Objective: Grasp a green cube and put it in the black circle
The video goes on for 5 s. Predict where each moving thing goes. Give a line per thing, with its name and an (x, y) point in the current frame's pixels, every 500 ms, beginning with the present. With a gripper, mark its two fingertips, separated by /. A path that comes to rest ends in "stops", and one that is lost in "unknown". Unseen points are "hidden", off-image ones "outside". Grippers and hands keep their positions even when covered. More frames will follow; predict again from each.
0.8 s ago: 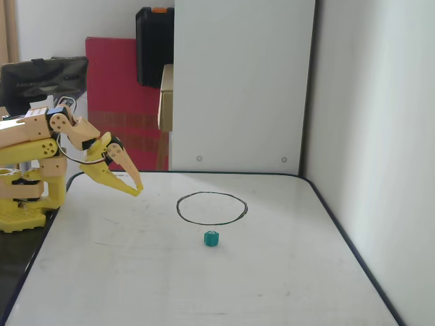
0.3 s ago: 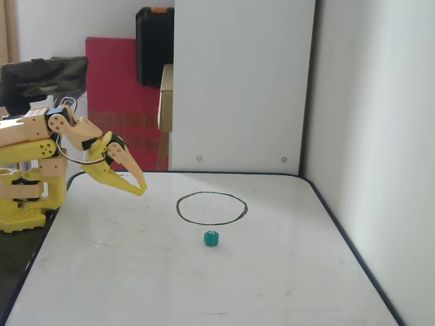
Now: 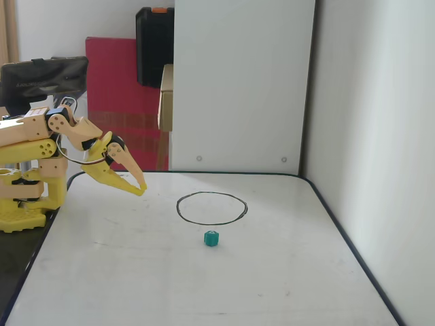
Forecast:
small green cube: (211, 238) (211, 238) (211, 238) (211, 238) (211, 238) (211, 238) (211, 238) (211, 238) (209, 238) (207, 229) (217, 184)
gripper: (143, 195)/(143, 195) (140, 163)/(141, 162) (169, 123)/(172, 120) (200, 158)/(208, 154) (196, 216)/(206, 213) (200, 225)/(212, 221) (203, 235)/(217, 231) (202, 237)/(216, 233) (202, 242)/(215, 238) (200, 245)/(206, 243) (213, 193)/(219, 191)

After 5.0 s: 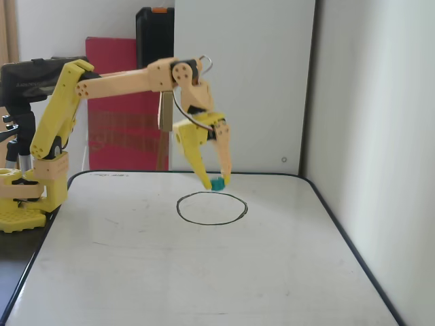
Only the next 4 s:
small green cube: (217, 184) (215, 158) (210, 180) (207, 195) (208, 199) stops
gripper: (213, 193)/(219, 191) (213, 162)/(218, 160) (208, 192)/(214, 190) (205, 200)/(210, 198) (206, 204)/(212, 202) (202, 151)/(206, 149) (140, 91)/(140, 91) (140, 173)/(140, 173) unknown

